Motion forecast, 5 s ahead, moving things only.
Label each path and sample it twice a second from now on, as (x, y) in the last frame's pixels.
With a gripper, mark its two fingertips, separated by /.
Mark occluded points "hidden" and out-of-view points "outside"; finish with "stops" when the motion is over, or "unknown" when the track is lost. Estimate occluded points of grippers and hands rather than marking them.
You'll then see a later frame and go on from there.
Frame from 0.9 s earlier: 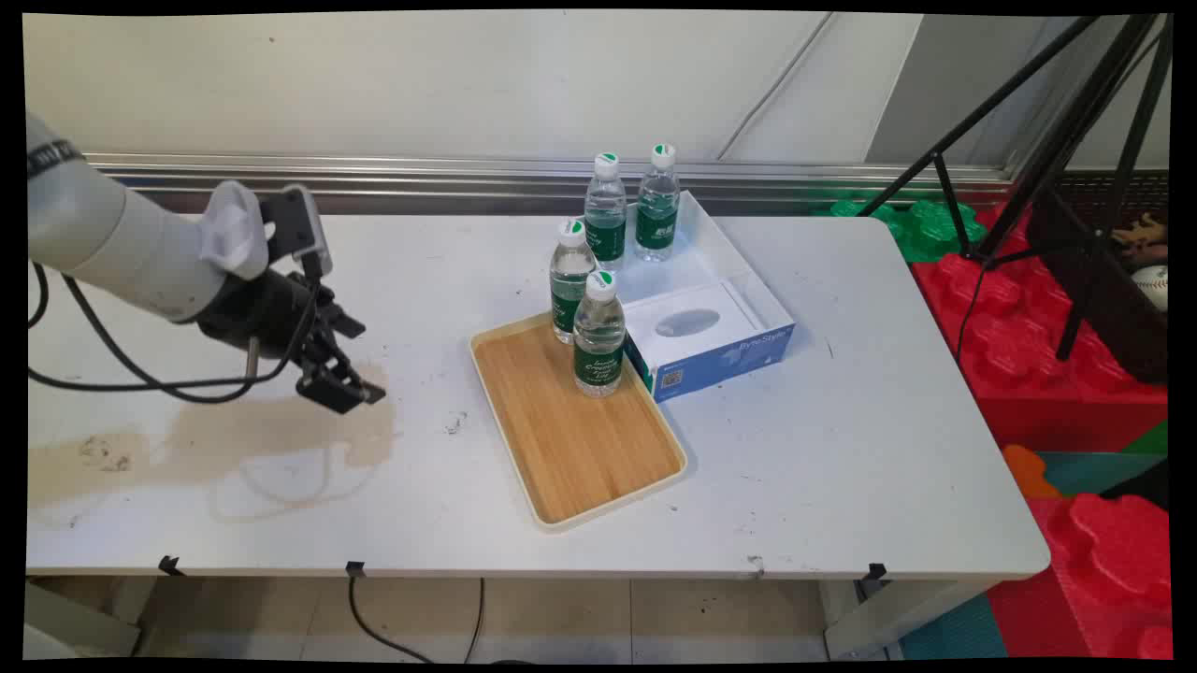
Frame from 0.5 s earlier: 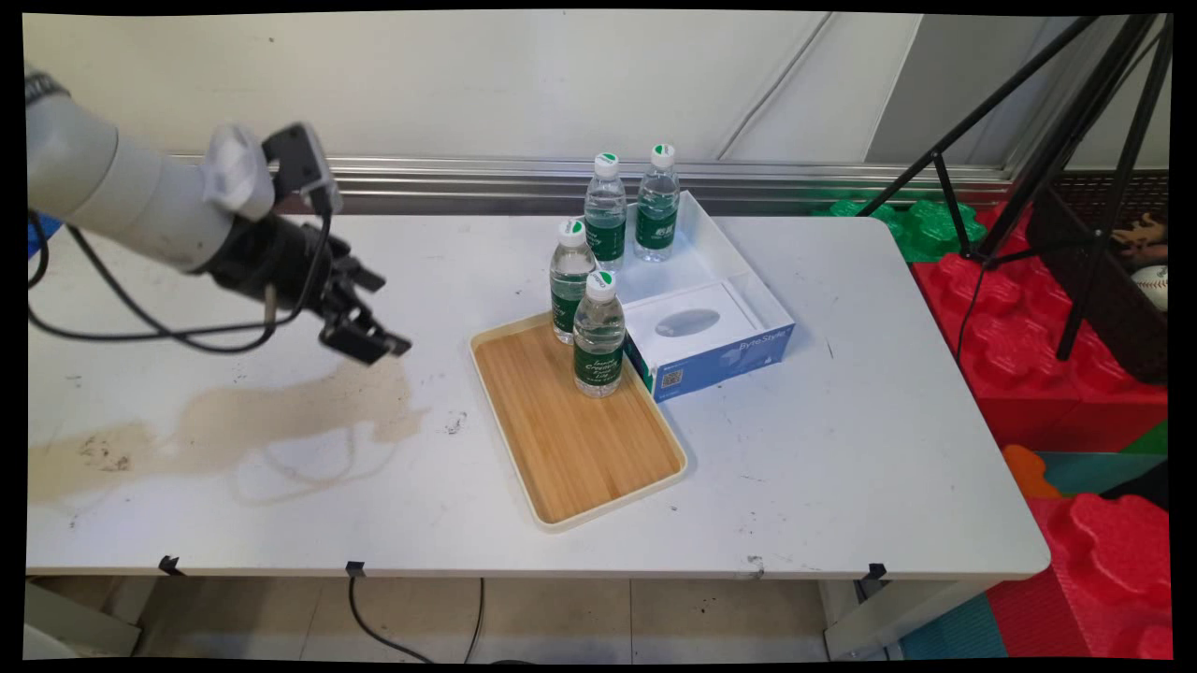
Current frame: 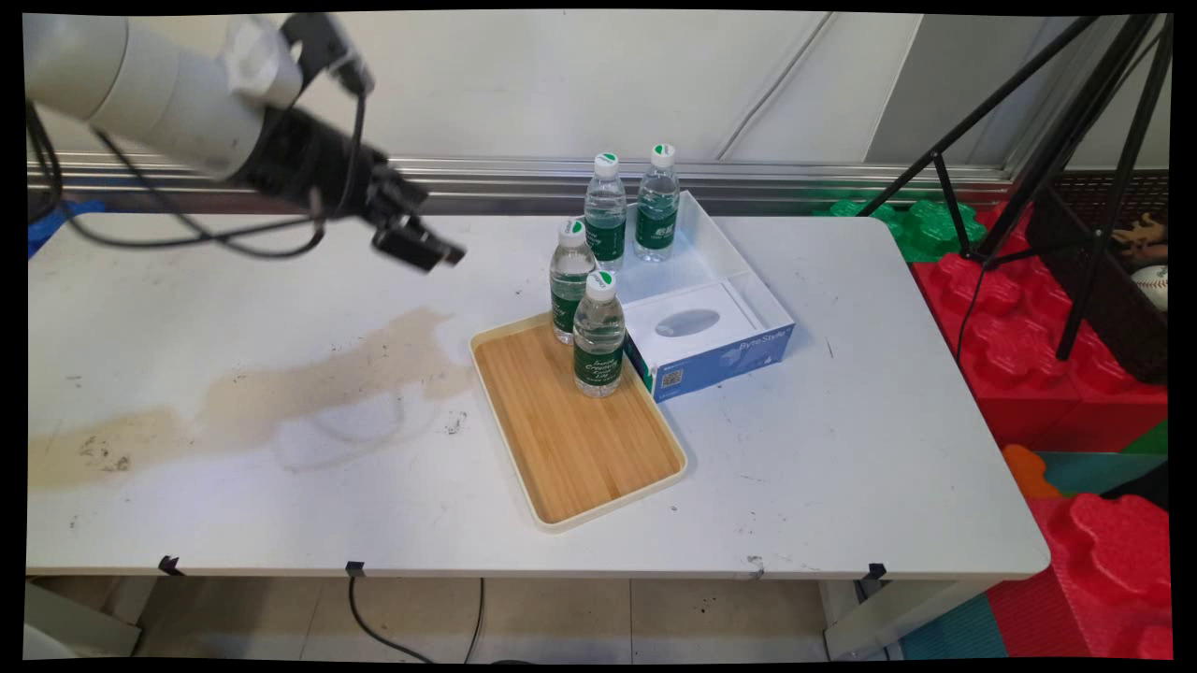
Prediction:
water bottle with green label: (604, 213) (604, 213) (604, 213) (604, 213) (604, 213) (604, 213) (604, 213) (604, 214) (599, 204) (595, 175) (606, 138)
black robot gripper: (460, 256)/(425, 194) (516, 183)/(516, 168) (568, 153)/(560, 139) (601, 154)/(588, 138) (620, 174)/(607, 155) (632, 193)/(620, 173) (633, 210)/(625, 187) (629, 213)/(622, 192) (624, 203)/(616, 184) (623, 176)/(612, 158) (634, 142)/(623, 123)

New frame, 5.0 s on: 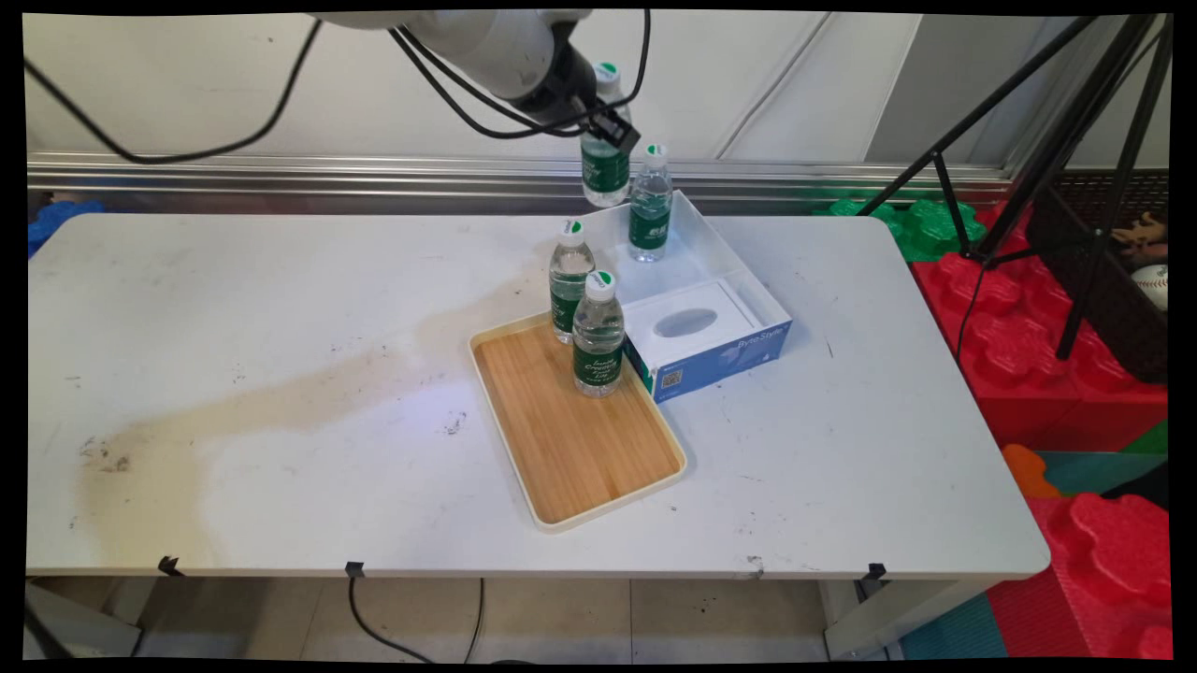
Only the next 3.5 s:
water bottle with green label: (606, 138) (627, 114) (655, 136) (663, 206) (643, 292) (629, 349) (628, 378) (631, 390)
black robot gripper: (634, 142)/(623, 123) (655, 123)/(644, 102) (683, 153)/(670, 128) (691, 228)/(679, 197) (667, 318)/(661, 284) (650, 374)/(648, 342) (647, 403)/(645, 373) (652, 413)/(650, 383)

